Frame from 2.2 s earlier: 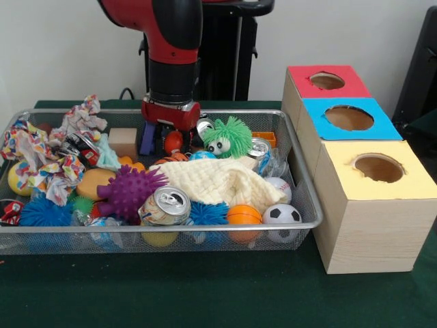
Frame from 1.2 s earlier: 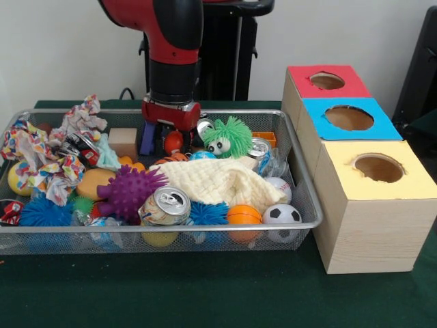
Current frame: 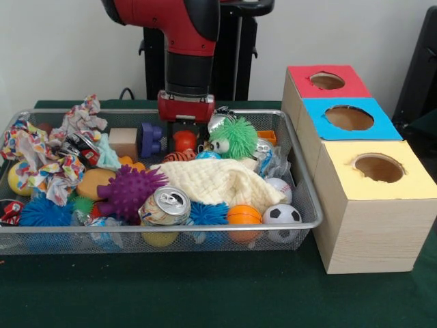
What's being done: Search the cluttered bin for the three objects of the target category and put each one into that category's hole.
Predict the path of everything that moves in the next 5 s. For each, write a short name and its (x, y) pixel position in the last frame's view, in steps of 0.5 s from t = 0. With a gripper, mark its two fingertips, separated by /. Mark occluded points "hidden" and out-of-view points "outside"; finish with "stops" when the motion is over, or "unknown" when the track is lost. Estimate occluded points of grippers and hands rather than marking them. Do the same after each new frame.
orange striped plush tiger: (180, 159) (183, 158) (185, 157) (188, 157) (193, 157) (192, 155) (193, 137) (196, 104) (203, 77) (211, 57) (224, 41)
red ball: (184, 141) (183, 141) (177, 143) (173, 143) stops
crushed black soda can: (221, 122) (226, 120) (230, 118) (231, 118) (234, 118) (235, 117) (236, 118) stops
gripper: (194, 156)/(173, 155) (196, 160)/(176, 161) (198, 164)/(178, 167) (200, 164)/(183, 168) (197, 166)/(197, 166) (197, 165)/(197, 165) (193, 141)/(193, 141) (196, 104)/(195, 104) (206, 80)/(206, 80) (213, 61)/(213, 61) (226, 42)/(226, 42)

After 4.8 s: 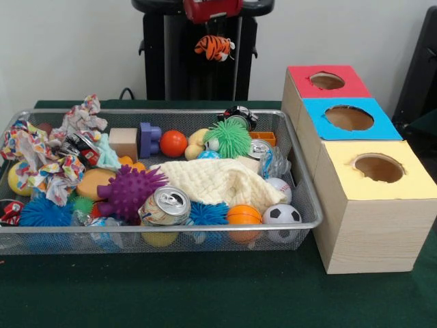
orange striped plush tiger: (214, 48) (234, 34) (250, 31) (254, 28) (262, 26) (274, 20) (277, 22) (279, 23) (280, 22) (284, 21) (290, 21)
gripper: (217, 51)/(217, 51) (235, 40)/(234, 40) (251, 36)/(251, 36) (255, 33)/(255, 33) (262, 30)/(262, 30) (274, 25)/(274, 25) (278, 27)/(278, 27) (279, 27)/(279, 27) (280, 26)/(280, 27) (284, 24)/(284, 24) (290, 24)/(290, 24)

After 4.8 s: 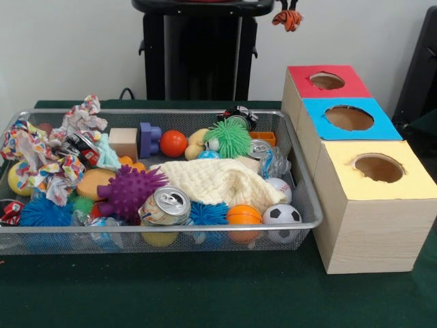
orange striped plush tiger: (287, 20) (293, 22) (298, 31) (303, 41) (306, 46) (312, 50) (319, 54) (325, 62) (329, 70) (328, 66) (327, 58)
gripper: (288, 24)/(288, 24) (293, 26)/(293, 26) (298, 35)/(298, 35) (303, 46)/(303, 46) (306, 51)/(306, 51) (308, 52)/(308, 52) (317, 58)/(317, 58) (326, 65)/(326, 65) (329, 74)/(328, 74) (325, 75)/(324, 76) (325, 64)/(325, 64)

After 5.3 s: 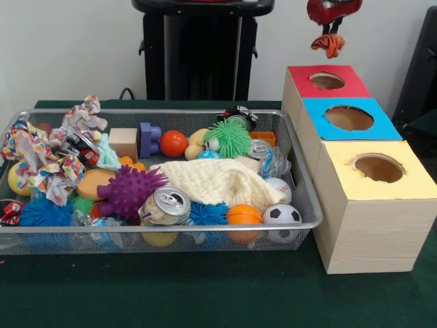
orange striped plush tiger: (329, 45) (340, 27) (345, 33) (340, 46) (343, 57) (349, 63) (354, 67) (354, 67) (354, 67) (353, 68) (329, 72)
gripper: (329, 42)/(329, 42) (340, 31)/(340, 31) (343, 39)/(343, 39) (337, 52)/(337, 52) (342, 62)/(342, 62) (349, 68)/(349, 68) (350, 69)/(350, 70) (350, 70)/(350, 70) (350, 70)/(349, 70) (347, 70)/(346, 71) (318, 77)/(317, 77)

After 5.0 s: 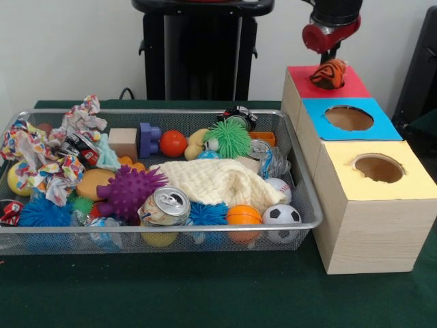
orange striped plush tiger: (329, 72) (314, 75) (316, 72) (326, 67) (327, 67) (326, 67) stops
gripper: (325, 76)/(325, 76) (301, 81)/(301, 81) (310, 77)/(310, 77) (325, 70)/(325, 70) (322, 72)/(322, 72) stops

